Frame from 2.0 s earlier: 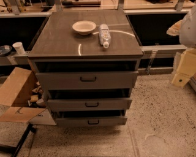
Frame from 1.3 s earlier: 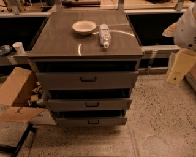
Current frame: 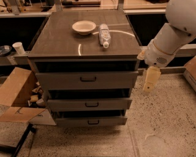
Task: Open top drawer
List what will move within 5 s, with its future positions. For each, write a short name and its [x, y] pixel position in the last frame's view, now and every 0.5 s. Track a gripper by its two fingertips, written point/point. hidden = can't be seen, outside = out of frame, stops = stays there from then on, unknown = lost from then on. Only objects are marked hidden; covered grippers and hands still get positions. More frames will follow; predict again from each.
robot gripper: [138, 58]/[146, 93] [129, 62]/[138, 95] [122, 67]/[132, 98] [118, 69]/[129, 99] [118, 68]/[129, 98] [115, 65]/[126, 93] [111, 66]/[121, 93] [108, 71]/[117, 96] [107, 71]/[115, 97] [107, 71]/[113, 96] [107, 71]/[111, 92]

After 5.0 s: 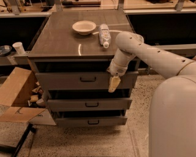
gray top drawer: [87, 75] [87, 76] [87, 80] [87, 83] [87, 84] [87, 84] [87, 84] [87, 87] [87, 91] [87, 98] [87, 99]
robot gripper: [107, 71]/[111, 92] [106, 74]/[110, 86] [107, 81]/[109, 86] [108, 86]/[111, 91] [108, 88]/[111, 93] [108, 83]/[116, 98] [105, 81]/[119, 105] [106, 89]/[119, 112] [106, 97]/[116, 118] [109, 112]/[116, 121] [111, 111]/[119, 122]

